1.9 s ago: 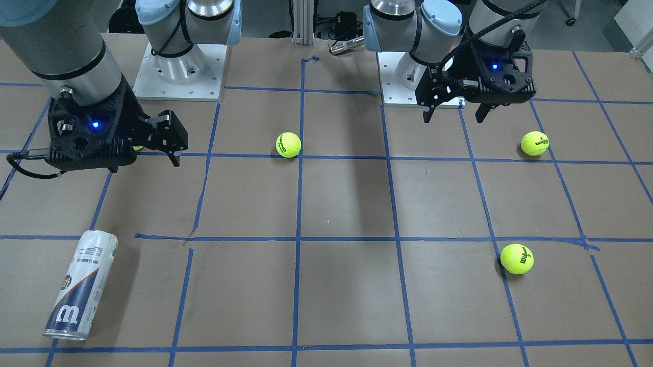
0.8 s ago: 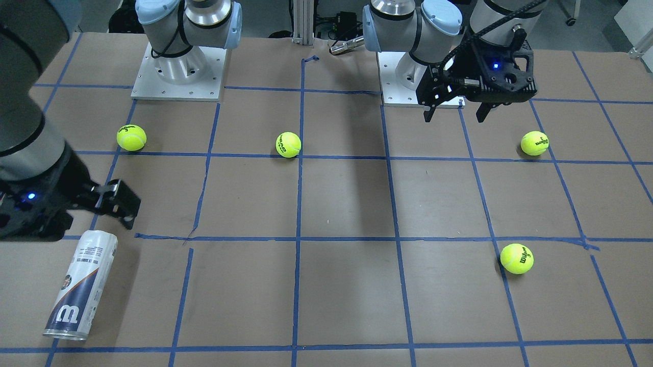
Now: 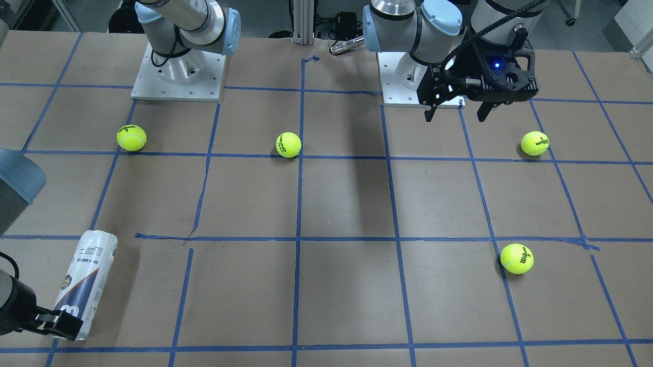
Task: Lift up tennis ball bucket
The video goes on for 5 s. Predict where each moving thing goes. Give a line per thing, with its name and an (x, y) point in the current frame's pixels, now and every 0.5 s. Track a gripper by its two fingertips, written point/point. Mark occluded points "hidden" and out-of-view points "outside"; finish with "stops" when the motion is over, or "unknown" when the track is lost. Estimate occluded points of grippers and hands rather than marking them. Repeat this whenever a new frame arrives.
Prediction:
clear tennis ball can with white and blue label: (82, 284) (82, 284) (91, 283) (121, 279) (150, 276) (193, 267) (247, 254) (299, 243) (308, 242) (317, 242) (325, 242)
robot's left gripper: (477, 119)/(429, 119) (477, 119)/(430, 120) (477, 120)/(429, 120) (476, 121)/(428, 121) (476, 120)/(428, 121) (477, 115)/(430, 115) (520, 112)/(471, 116) (536, 111)/(487, 116) (536, 110)/(487, 115) (536, 110)/(486, 115) (534, 115)/(486, 120)
robot's right gripper: (77, 336)/(30, 328) (86, 335)/(44, 328) (88, 333)/(48, 330) (88, 330)/(51, 332) (132, 326)/(91, 337) (265, 285)/(237, 313) (328, 245)/(327, 278) (347, 224)/(354, 252) (354, 222)/(361, 250) (354, 220)/(360, 256) (301, 208)/(284, 249)

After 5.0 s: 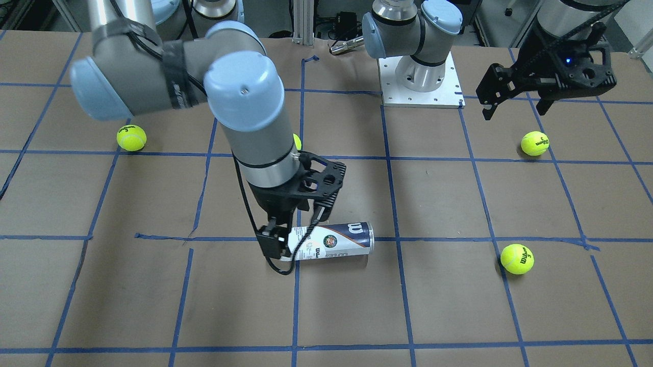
clear tennis ball can with white and blue label: (325, 242) (325, 242) (325, 242) (325, 242) (325, 242) (325, 242) (325, 245) (328, 249) (364, 271) (399, 293) (400, 297)
robot's left gripper: (535, 115)/(486, 119) (485, 182)/(444, 180) (432, 236)/(400, 230) (395, 249)/(368, 243) (380, 248)/(354, 242) (368, 239)/(342, 233) (361, 236)/(336, 231) (353, 245)/(344, 245) (369, 261)/(366, 261) (404, 280)/(400, 280) (381, 285)/(378, 284)
robot's right gripper: (303, 209)/(286, 250) (239, 174)/(192, 202) (212, 183)/(155, 193) (198, 186)/(140, 187) (179, 177)/(123, 176) (173, 179)/(116, 177) (173, 178)/(115, 177) (177, 177)/(120, 177) stops

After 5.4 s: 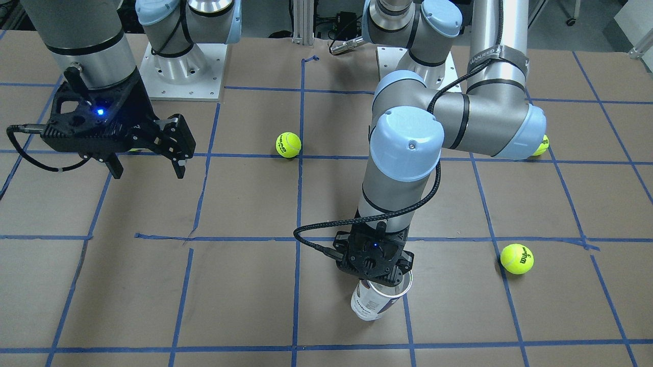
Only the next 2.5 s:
robot's left gripper: (366, 278)/(364, 277) (364, 272)/(359, 270) (381, 267)/(344, 255) (423, 226)/(368, 212) (517, 179)/(461, 176) (502, 160)/(452, 158)

